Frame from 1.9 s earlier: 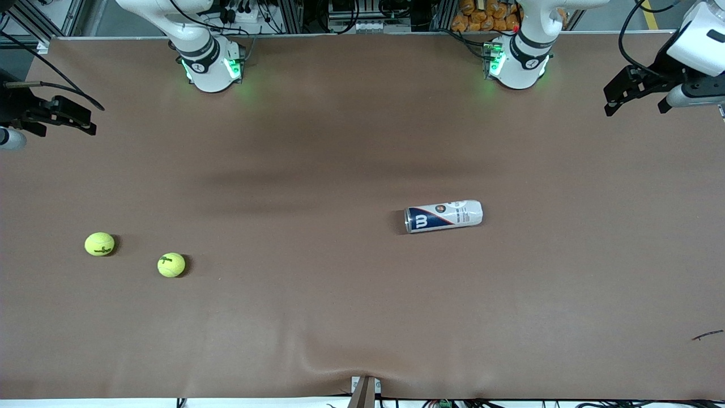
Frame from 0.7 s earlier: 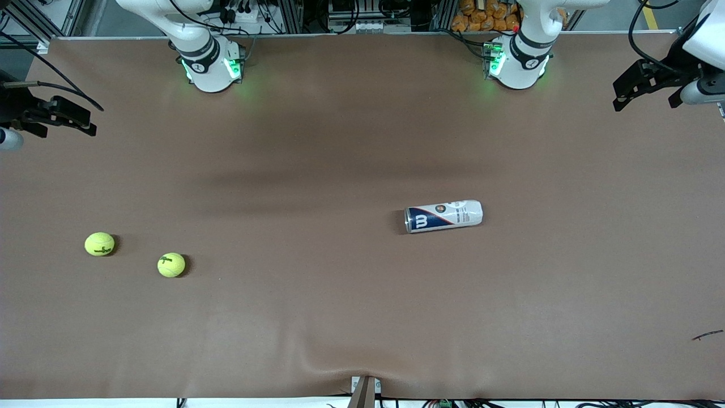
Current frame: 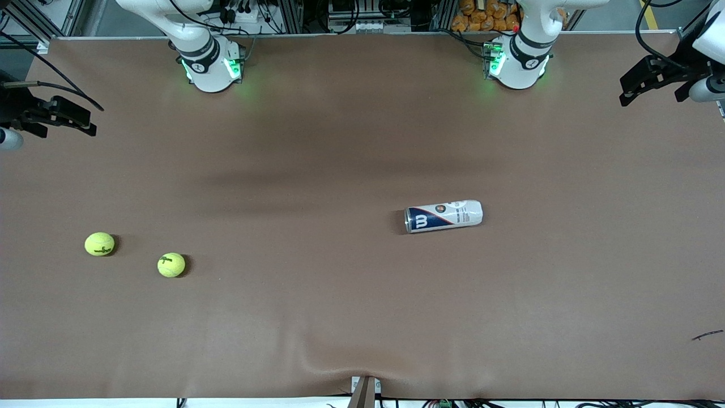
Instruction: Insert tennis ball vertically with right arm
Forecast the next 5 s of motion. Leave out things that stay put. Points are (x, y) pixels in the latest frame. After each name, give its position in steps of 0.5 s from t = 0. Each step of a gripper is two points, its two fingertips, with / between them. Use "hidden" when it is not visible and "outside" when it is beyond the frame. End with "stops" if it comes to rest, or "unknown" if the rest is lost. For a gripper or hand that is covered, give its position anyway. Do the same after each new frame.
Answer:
robot's left gripper: (624, 103)/(675, 97) (625, 106)/(677, 101) (619, 109)/(671, 105) (525, 140)/(572, 148) (438, 176)/(468, 197) (427, 189)/(440, 217) (435, 195)/(443, 224) (441, 199)/(446, 227) (449, 198)/(456, 226) stops

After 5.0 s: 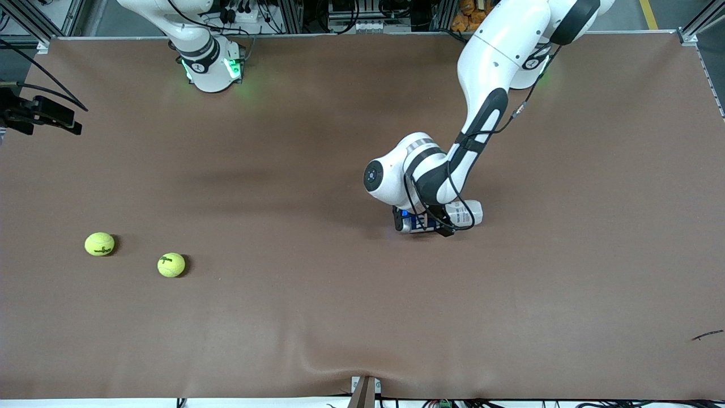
white and blue tennis ball can: (444, 216) (444, 216) (444, 216) (444, 218) (439, 222) (417, 227) (378, 230) (343, 226) (313, 220) (289, 214) (288, 214)
robot's left gripper: (452, 199)/(458, 227) (452, 201)/(458, 228) (450, 202)/(456, 229) (451, 204)/(457, 229) (449, 207)/(455, 230) (425, 217)/(430, 240) (388, 219)/(392, 243) (345, 225)/(353, 249) (312, 219)/(324, 243) (287, 212)/(301, 236) (284, 211)/(296, 234)
robot's right gripper: (35, 130)/(79, 130) (34, 130)/(79, 130) (34, 132)/(78, 130) (33, 132)/(77, 130) (33, 132)/(77, 131) (34, 132)/(78, 131) (35, 135)/(79, 133) (42, 150)/(85, 148) (55, 182)/(96, 181) (69, 233)/(108, 232) (88, 266)/(124, 266)

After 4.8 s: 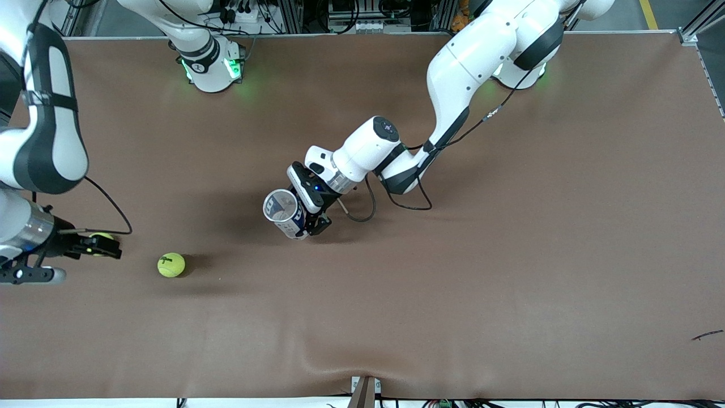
yellow tennis ball: (171, 265) (171, 265) (171, 265) (171, 265) (171, 265) (167, 267) (192, 252) (223, 235) (275, 209) (280, 207) (285, 206)
robot's right gripper: (81, 257)/(118, 256) (114, 273)/(148, 272) (132, 268)/(164, 267) (148, 268)/(179, 267) (155, 268)/(184, 266) (155, 269)/(176, 268) (147, 258)/(169, 261) (218, 231)/(239, 243) (264, 207)/(285, 220) (268, 202)/(290, 214) (273, 204)/(294, 216)

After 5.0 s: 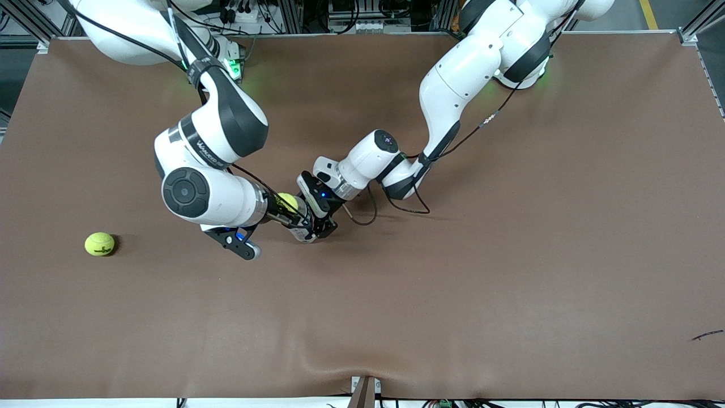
yellow tennis ball: (284, 205) (293, 217) (301, 229) stops
yellow tennis ball: (100, 244) (100, 244) (100, 244) (100, 244) (100, 244) (100, 244) (100, 244) (102, 244) (110, 244) (118, 245) (141, 240)
robot's right gripper: (273, 203)/(294, 216) (270, 201)/(300, 220) (209, 223)/(240, 241) (102, 249)/(138, 256) (64, 246)/(96, 244) (65, 249)/(97, 244) (56, 249)/(88, 241) (76, 249)/(106, 241) (87, 248)/(110, 241) (92, 254)/(113, 250) (138, 235)/(160, 239)

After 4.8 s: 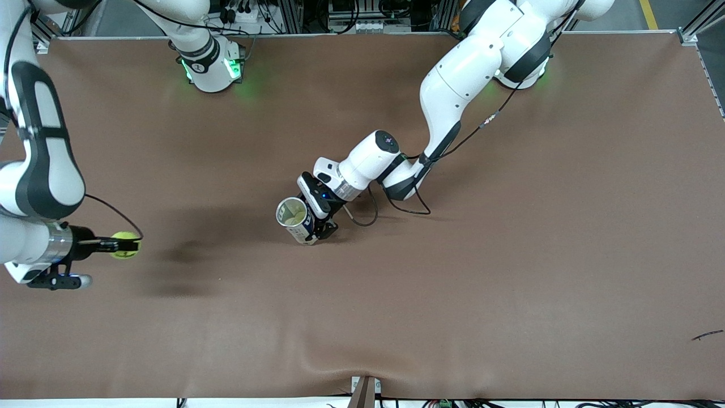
yellow tennis ball: (123, 245) (177, 232) (231, 218) (283, 205) (294, 213) (297, 219) stops
robot's left gripper: (295, 217)/(307, 239) (295, 217)/(307, 239) (295, 217)/(307, 239) (295, 217)/(307, 239) (295, 217)/(307, 239) (295, 217)/(307, 239) (295, 217)/(307, 239) (294, 216)/(307, 239) (297, 213)/(311, 238) (311, 214)/(326, 238) (330, 215)/(346, 239)
robot's right gripper: (115, 245)/(137, 246) (196, 216)/(218, 226) (261, 200)/(283, 211) (271, 202)/(292, 213) (280, 204)/(305, 219) (260, 204)/(289, 223) (174, 242)/(208, 255) (70, 251)/(114, 253) (10, 169)/(59, 173) (8, 110)/(55, 115) outside/(44, 123)

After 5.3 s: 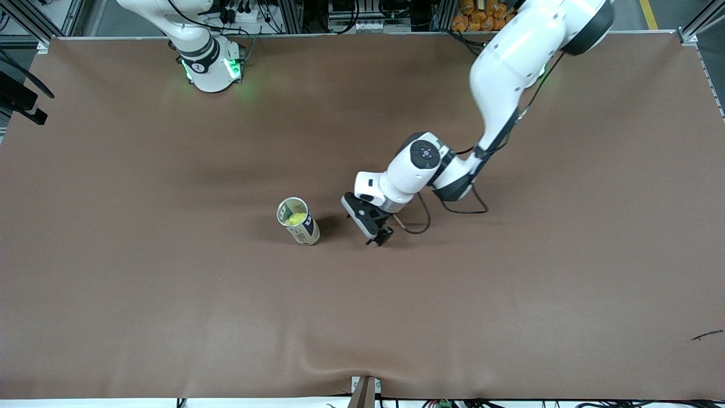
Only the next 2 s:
robot's left gripper: (351, 217)/(369, 241) (406, 223)/(434, 245) (501, 226)/(538, 241) (617, 191)/(667, 197) (652, 141)/(702, 142)

